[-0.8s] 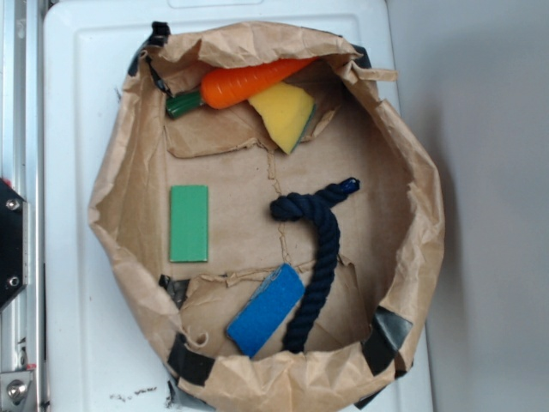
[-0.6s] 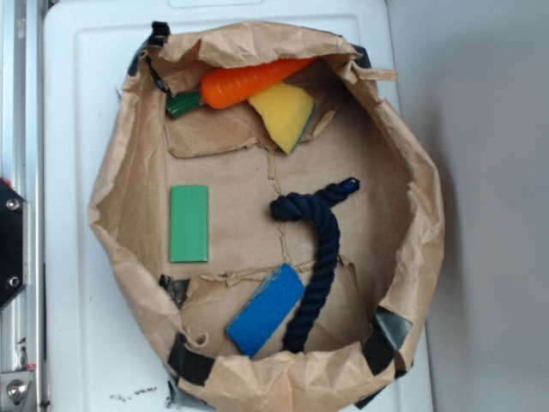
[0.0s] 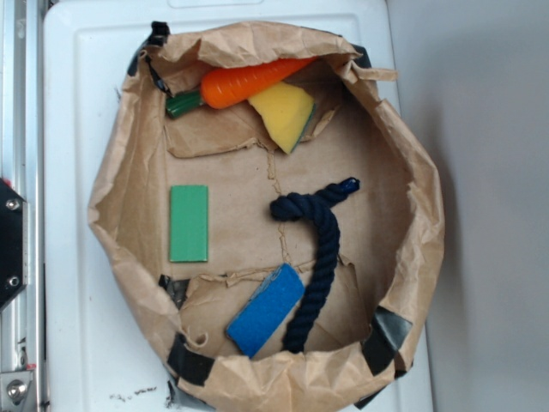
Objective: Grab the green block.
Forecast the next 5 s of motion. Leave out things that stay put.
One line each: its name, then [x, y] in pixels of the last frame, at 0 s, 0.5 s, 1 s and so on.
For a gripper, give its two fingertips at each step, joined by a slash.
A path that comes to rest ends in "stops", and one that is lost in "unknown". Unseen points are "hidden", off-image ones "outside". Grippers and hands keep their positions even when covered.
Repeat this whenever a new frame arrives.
black robot gripper: outside outside outside outside outside [214, 167]/[302, 262] [219, 163]/[307, 249] [215, 164]/[301, 241] [196, 168]/[282, 226] [191, 189]/[275, 236] [179, 188]/[259, 231]

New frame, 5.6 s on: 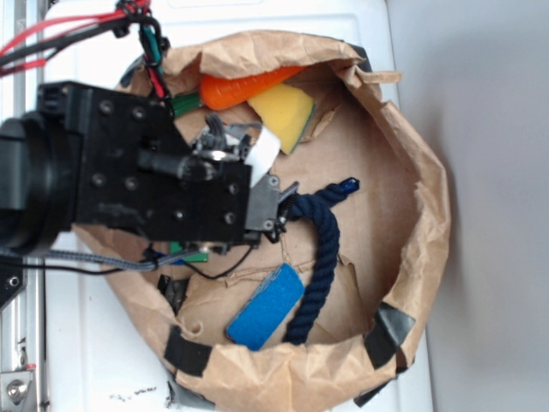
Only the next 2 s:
black robot gripper: [165, 187]/[238, 225] [160, 198]/[229, 237] [154, 209]/[220, 249] [165, 213]/[217, 242] [172, 217]/[214, 239]

